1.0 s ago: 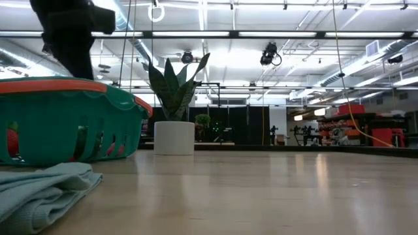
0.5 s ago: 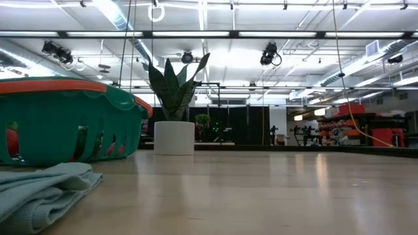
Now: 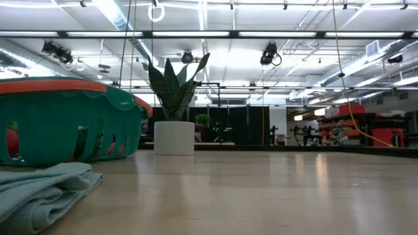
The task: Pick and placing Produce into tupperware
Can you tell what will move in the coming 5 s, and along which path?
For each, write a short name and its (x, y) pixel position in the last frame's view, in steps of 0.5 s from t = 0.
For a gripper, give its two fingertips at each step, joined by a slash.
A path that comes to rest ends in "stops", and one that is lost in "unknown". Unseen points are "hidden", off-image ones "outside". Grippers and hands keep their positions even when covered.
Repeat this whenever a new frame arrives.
robot's left gripper: outside outside outside outside outside outside (89, 15)/outside (93, 28)/(77, 13) (95, 30)/(79, 16) (94, 35)/(79, 18) (80, 42)/(57, 27)
robot's right gripper: outside outside outside/(320, 3) (350, 7)/(327, 30) (344, 5)/(325, 26) (336, 22)/(323, 39) (335, 44)/(322, 57) (335, 47)/(322, 58) stops

